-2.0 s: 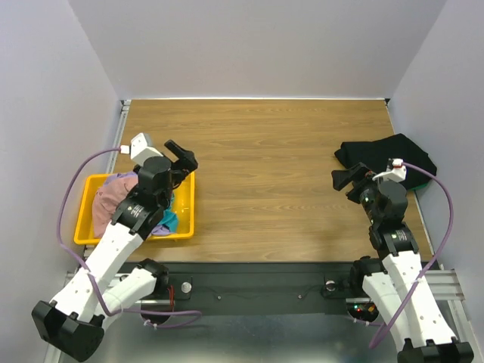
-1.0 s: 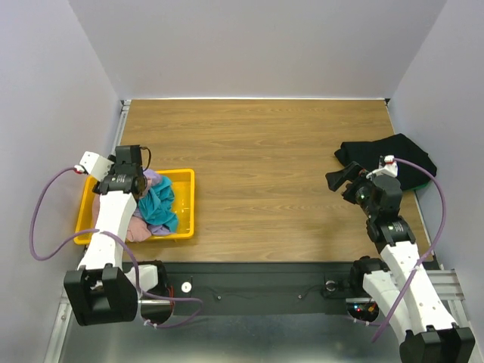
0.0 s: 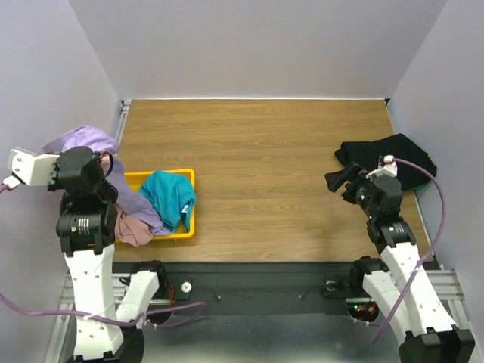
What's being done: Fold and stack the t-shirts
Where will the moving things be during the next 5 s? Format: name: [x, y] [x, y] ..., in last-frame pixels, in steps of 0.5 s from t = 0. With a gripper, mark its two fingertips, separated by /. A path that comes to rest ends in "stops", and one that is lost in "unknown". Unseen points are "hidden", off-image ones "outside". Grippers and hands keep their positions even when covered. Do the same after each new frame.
teal t-shirt: [169, 198] [173, 199] [173, 199] [173, 199] [173, 202] [165, 168] [200, 127] [268, 140] [262, 179] stops
lavender t-shirt: [112, 174] [140, 196] stops
robot's left gripper: [78, 150]/[78, 148] [111, 175]/[112, 173] [117, 186]/[129, 159] [174, 177]/[195, 161] [174, 198]/[179, 194] [159, 147]/[159, 147] [183, 70]/[183, 70] [282, 90]/[282, 90] [206, 160]/[229, 151] [205, 174]/[228, 165] [204, 183]/[227, 174]
robot's right gripper: [326, 175]/[344, 184] [324, 176]/[343, 185] [323, 177]/[341, 187] [323, 177]/[342, 187] [322, 179]/[340, 188] [322, 179]/[340, 188] [324, 177]/[343, 186] [334, 175]/[355, 187] [334, 178]/[355, 191] [285, 206]/[308, 208] [252, 216]/[274, 211]

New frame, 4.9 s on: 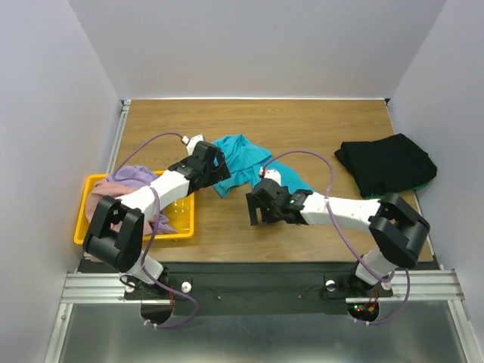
teal t-shirt: [260, 177] [260, 177] [262, 177] [269, 179] [287, 195] [281, 181] [270, 155] [270, 159] [276, 180] stops
robot's left gripper: [204, 183]/[227, 174] [203, 184]/[226, 176] [220, 197]/[241, 191] [236, 193]/[237, 193] [224, 211]/[224, 211] [200, 175]/[200, 175] [169, 148]/[169, 148] [147, 130]/[147, 130] [210, 158]/[210, 158] [211, 156]/[211, 156] [210, 160]/[210, 160]
robot's right gripper: [254, 217]/[277, 212] [268, 212]/[270, 212] [297, 190]/[297, 190] [305, 193]/[305, 193] [331, 175]/[331, 175] [358, 136]/[358, 136] [388, 98]/[388, 98] [413, 93]/[413, 93] [341, 138]/[365, 141] [288, 174]/[313, 173] [289, 215]/[314, 212]

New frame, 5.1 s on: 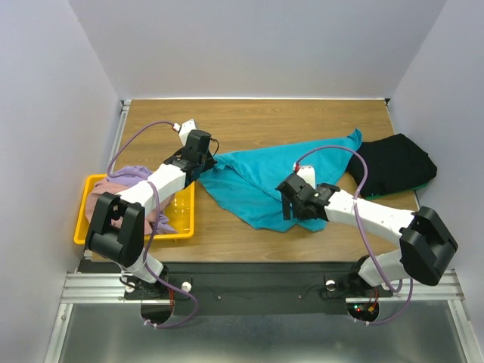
teal t-shirt: [277, 182] [277, 182] [277, 183] [254, 170] [283, 157] [272, 174] [269, 175] [268, 169] stops
robot's left gripper: [209, 160]/[209, 160] [209, 160]/[209, 160] [208, 160]/[208, 160] [197, 129]/[197, 129] [152, 92]/[152, 92] [205, 69]/[205, 69] [215, 108]/[237, 104] [206, 101]/[230, 94] [206, 166]/[229, 160] [211, 228]/[236, 222] [209, 240]/[229, 234]
robot's right gripper: [292, 213]/[315, 211] [305, 212]/[318, 212] [314, 209]/[314, 209] [334, 147]/[334, 147] [435, 98]/[435, 98] [376, 91]/[376, 91] [319, 122]/[341, 126] [314, 123]/[338, 128] [309, 159]/[332, 163] [323, 175]/[345, 185] [323, 181]/[344, 192]

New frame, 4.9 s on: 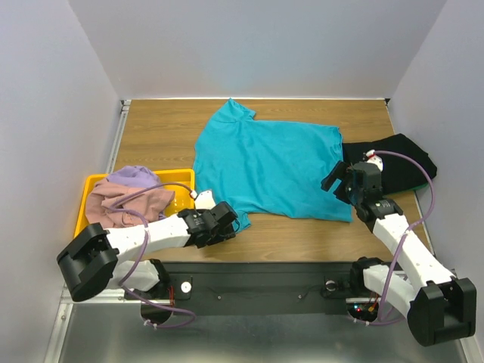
teal t-shirt: [268, 169] [267, 169] [267, 169] [267, 170] [267, 170] [268, 165] [269, 157] [269, 153] [269, 152] [271, 159] [274, 175]
robot's left gripper: [209, 240]/[230, 233] [219, 233]/[219, 233] [216, 233]/[216, 233] [215, 234]/[215, 234] [216, 232]/[216, 232] [224, 198]/[224, 198] [223, 156]/[223, 156] [211, 148]/[227, 142] [211, 156]/[233, 148] [214, 177]/[234, 168] [220, 207]/[242, 198]
robot's right gripper: [323, 181]/[344, 192] [326, 194]/[346, 209] [332, 213]/[348, 230] [339, 219]/[344, 224] [341, 218]/[341, 218] [339, 204]/[339, 204] [339, 177]/[339, 177] [335, 163]/[344, 169] [317, 163]/[338, 174] [311, 178]/[331, 189] [321, 198]/[341, 212]

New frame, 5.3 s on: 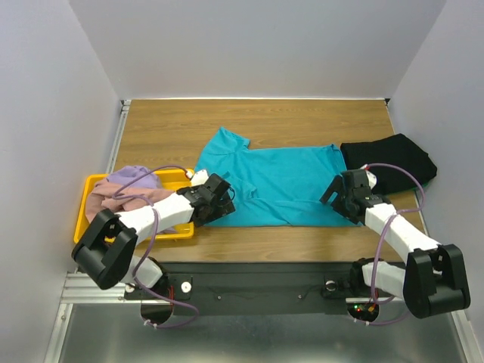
teal t-shirt: [275, 184] [275, 184] [275, 184] [275, 184] [275, 184] [275, 184] [276, 189] [277, 194] stops
robot's left gripper: [207, 220]/[230, 210] [218, 159]/[242, 150] [216, 130]/[234, 124] [216, 131]/[228, 128] [223, 131]/[223, 131] [223, 145]/[223, 145] [217, 166]/[217, 166] [214, 183]/[214, 183] [214, 199]/[215, 199] [215, 194]/[239, 187] [232, 188]/[255, 184]
robot's right gripper: [323, 201]/[344, 214] [321, 161]/[344, 173] [311, 141]/[333, 150] [314, 135]/[336, 142] [326, 142]/[328, 142] [331, 146]/[331, 146] [337, 157]/[337, 157] [345, 165]/[345, 165] [349, 177]/[349, 178] [349, 177]/[373, 188] [324, 173]/[347, 183]

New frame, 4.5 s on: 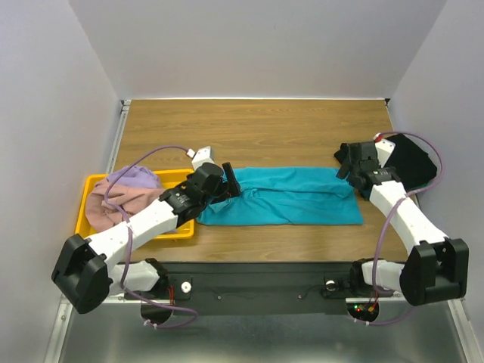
teal t-shirt: [277, 196] [277, 196] [277, 196] [276, 196] [277, 195] [264, 184] [260, 192] [258, 199] [258, 200] [257, 195] [255, 184]
robot's left gripper: [215, 192]/[239, 186] [232, 190]/[256, 186] [255, 212]/[280, 213] [222, 188]/[245, 180] [235, 174]/[257, 167] [262, 132]/[282, 127] [263, 129]/[282, 123] [260, 127]/[279, 121] [255, 116]/[275, 111] [198, 144]/[220, 135] [196, 206]/[214, 196]
robot's right gripper: [348, 175]/[373, 187] [323, 173]/[346, 183] [321, 169]/[344, 179] [310, 170]/[331, 179] [307, 187]/[326, 198] [267, 224]/[287, 227] [257, 247]/[276, 245] [261, 273]/[280, 267] [249, 231]/[271, 226] [249, 172]/[273, 172] [245, 162]/[267, 160]

